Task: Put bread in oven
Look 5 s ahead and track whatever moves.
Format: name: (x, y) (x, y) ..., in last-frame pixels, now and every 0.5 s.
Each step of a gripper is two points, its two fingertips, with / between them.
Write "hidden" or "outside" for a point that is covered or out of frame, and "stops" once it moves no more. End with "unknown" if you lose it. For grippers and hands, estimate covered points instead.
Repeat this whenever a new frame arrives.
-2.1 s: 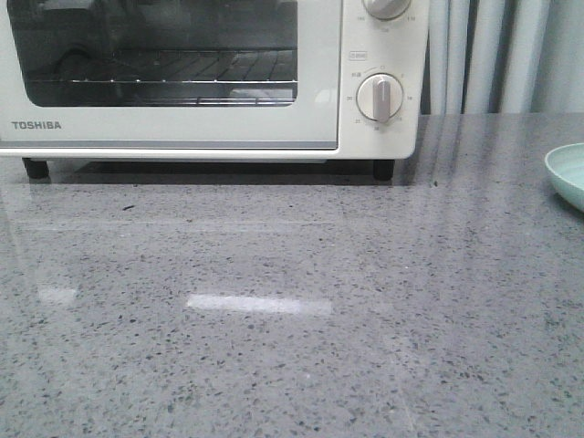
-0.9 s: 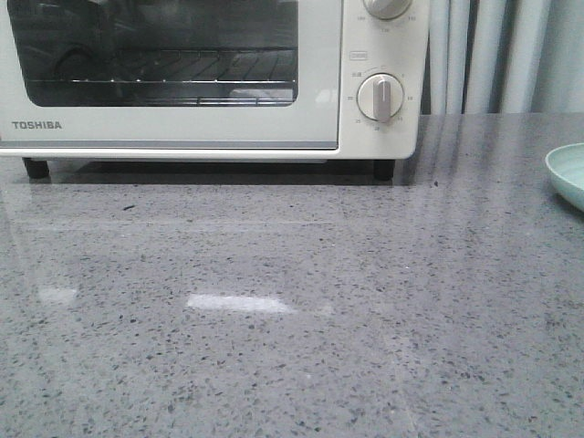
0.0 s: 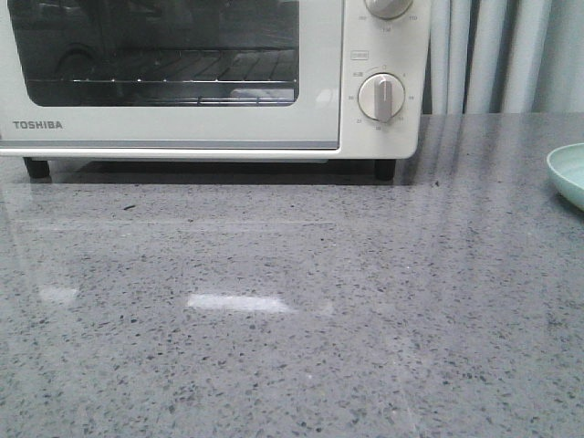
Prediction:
oven door with glass window: (170, 66) (170, 66) (170, 66) (170, 66) (169, 67) (162, 108) (160, 173) (162, 199) stops
golden croissant: hidden hidden hidden hidden hidden hidden hidden hidden hidden (512, 12) (245, 55)
wire oven rack: (181, 71) (181, 71) (181, 71) (181, 71) (181, 71) (180, 72) (175, 85) (172, 93) stops
pale green plate: (571, 175) (571, 175) (571, 175) (571, 175) (571, 175) (571, 175) (571, 175) (570, 178) (569, 184) stops

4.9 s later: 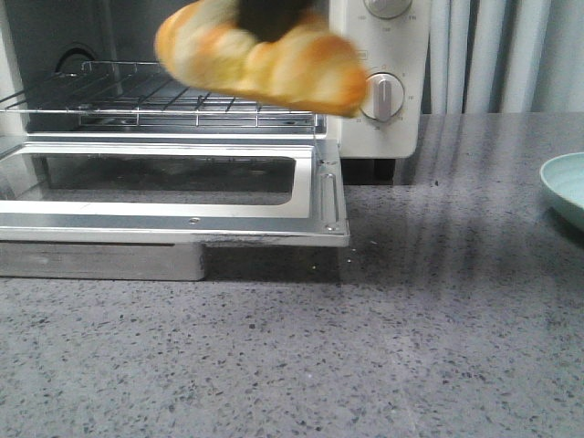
golden croissant: (261, 55) (198, 58) (204, 64) (207, 64) (210, 65) stops
right gripper: (267, 38)/(281, 27) (202, 53)/(217, 39) (205, 67)/(221, 41) (192, 82)/(217, 27) outside outside outside outside outside outside outside

